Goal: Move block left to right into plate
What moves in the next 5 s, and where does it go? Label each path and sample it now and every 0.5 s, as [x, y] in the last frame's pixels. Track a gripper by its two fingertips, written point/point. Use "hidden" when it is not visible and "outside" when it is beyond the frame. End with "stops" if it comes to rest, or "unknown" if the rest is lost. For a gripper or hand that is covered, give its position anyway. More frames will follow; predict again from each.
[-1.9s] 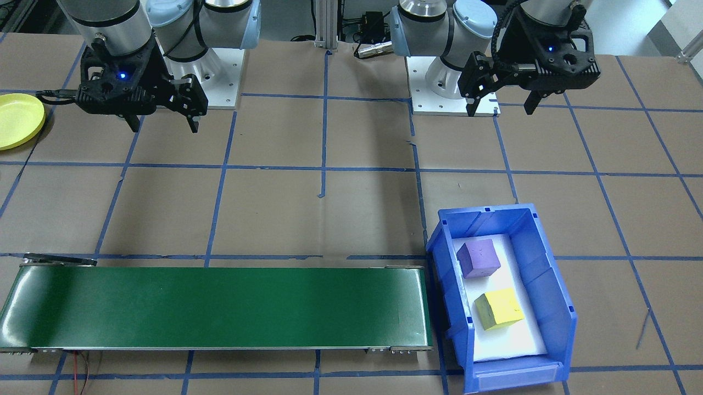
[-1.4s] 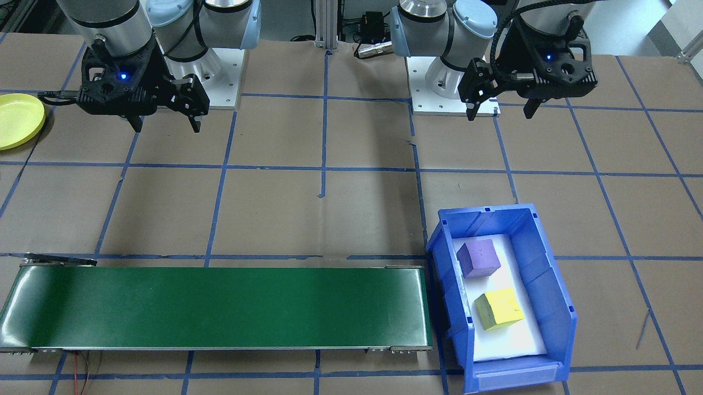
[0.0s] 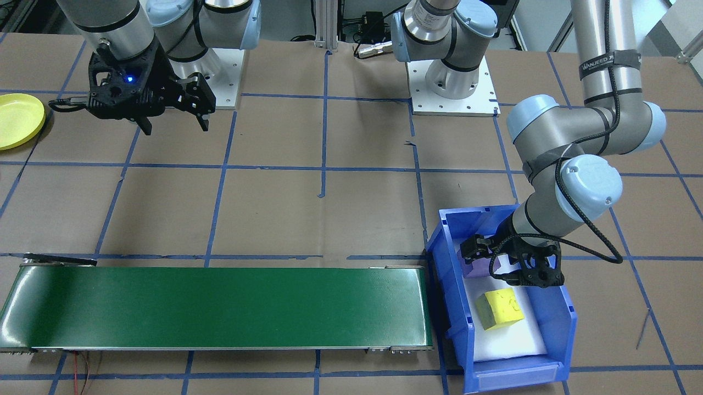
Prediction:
purple block: [479, 258] [486, 259] [494, 260] [501, 261] [464, 273] [428, 284] [397, 293] [381, 293] [365, 292] [348, 292] [329, 293]
left gripper: [148, 135]/[207, 131] [149, 135]/[207, 131] [149, 135]/[207, 131] [149, 135]/[207, 132] [149, 135]/[207, 132] [149, 135]/[207, 132] [149, 135]/[207, 132] [149, 135]/[207, 132] [149, 135]/[207, 132] [155, 149]/[208, 148] [175, 204]/[212, 209]
right gripper: [465, 259]/[494, 263] [474, 262]/[501, 260] [484, 266]/[507, 257] [493, 269]/[514, 255] [453, 281]/[476, 268] [413, 293]/[439, 282] [392, 302]/[420, 292] [424, 304]/[454, 295] [456, 305]/[489, 297] [481, 308]/[514, 299] [483, 317]/[512, 301]

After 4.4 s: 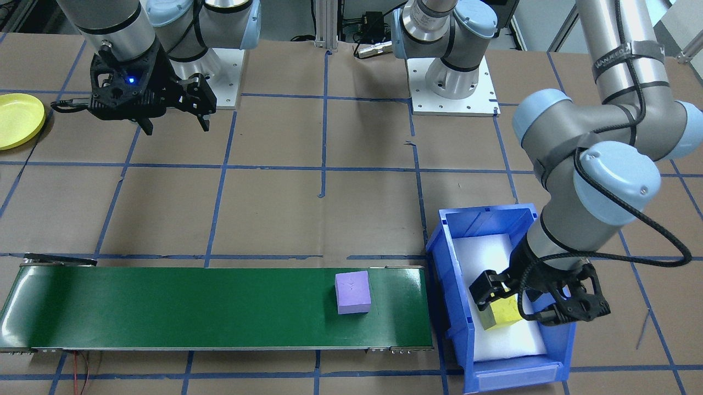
purple block: [353, 292] [334, 292] [315, 293] [295, 293] [274, 293] [255, 293] [239, 294] [224, 293] [209, 291] [193, 290] [176, 289]
yellow block: [499, 308] [499, 308] [499, 308] [505, 301] [512, 293] [499, 290] [449, 297] [414, 300] [399, 300] [383, 300] [367, 300]
left gripper: [149, 135]/[207, 132] [169, 190]/[211, 193] [190, 244]/[216, 255] [203, 263]/[222, 277] [216, 274]/[229, 289] [225, 281]/[235, 298] [227, 281]/[237, 298] [220, 281]/[230, 300] [202, 280]/[210, 302] [184, 279]/[190, 305] [165, 277]/[170, 302]
right gripper: [480, 306]/[514, 298] [482, 315]/[512, 300] [484, 324]/[510, 302] [491, 318]/[514, 295] [500, 308]/[520, 285] [486, 304]/[506, 282] [432, 309]/[456, 291] [403, 299]/[433, 286] [406, 272]/[443, 264] [408, 244]/[453, 241] [418, 213]/[469, 212]

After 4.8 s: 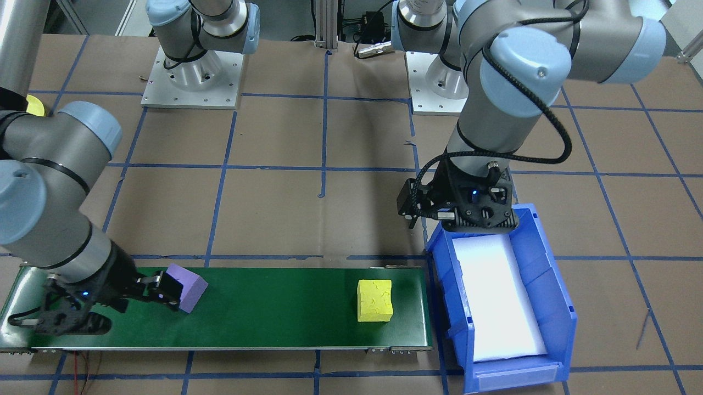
purple block: [185, 289] [165, 289] [145, 289] [126, 290] [116, 291] hidden hidden hidden hidden hidden hidden
yellow block: [375, 300] [357, 300] [340, 300] [322, 301] [304, 301] [287, 301] [270, 301] [251, 301] [230, 301] [211, 301] [192, 301]
left gripper: [174, 279]/[179, 306] [153, 275]/[159, 297] [133, 271]/[140, 288] [121, 270]/[131, 286] [119, 272]/[132, 289] outside outside outside outside outside outside
right gripper: [410, 228]/[459, 228] [428, 193]/[481, 192] [447, 158]/[504, 156] [465, 143]/[522, 140] [472, 143]/[529, 140] [468, 142]/[526, 140] stops

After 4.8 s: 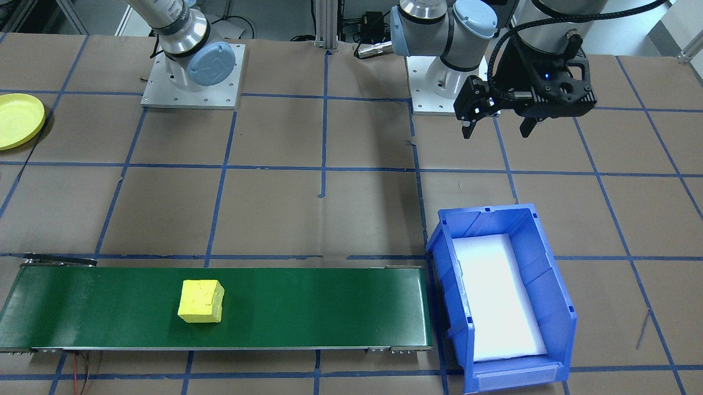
yellow block: [200, 301] [182, 301] [163, 301] [145, 301] [126, 302] [107, 303] [60, 285] [6, 263] hidden hidden [9, 122]
left gripper: outside outside [88, 279]/[102, 302] [92, 279]/[108, 302] [100, 281]/[118, 302] [108, 282]/[128, 302] outside outside outside outside [2, 110]/[13, 117]

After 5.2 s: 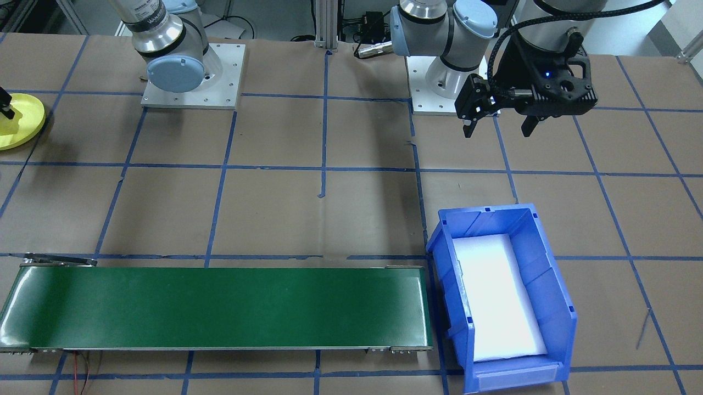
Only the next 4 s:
left gripper: [2, 110]/[13, 117] [16, 145]/[45, 147] [31, 180]/[77, 176] [45, 215]/[110, 205] [96, 190]/[159, 182] [146, 164]/[208, 159] [156, 156]/[217, 152] [156, 153]/[216, 149] [156, 149]/[215, 146]

